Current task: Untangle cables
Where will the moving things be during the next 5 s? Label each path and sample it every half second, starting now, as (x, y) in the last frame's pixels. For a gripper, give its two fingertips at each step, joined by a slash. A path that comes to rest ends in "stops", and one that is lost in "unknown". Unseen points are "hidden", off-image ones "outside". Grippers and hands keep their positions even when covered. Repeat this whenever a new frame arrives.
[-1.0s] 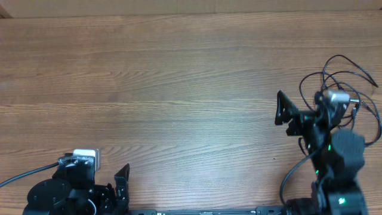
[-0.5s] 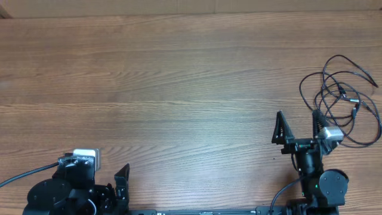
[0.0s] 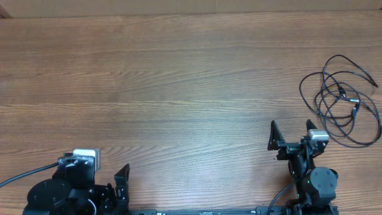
robot's left gripper: (88, 163)/(128, 166) (88, 163)/(128, 166) (88, 163)/(128, 166) (88, 163)/(128, 166) (88, 163)/(128, 166) (83, 149)/(124, 152) (85, 132)/(123, 131) (93, 120)/(127, 119) (101, 126)/(133, 126) stops

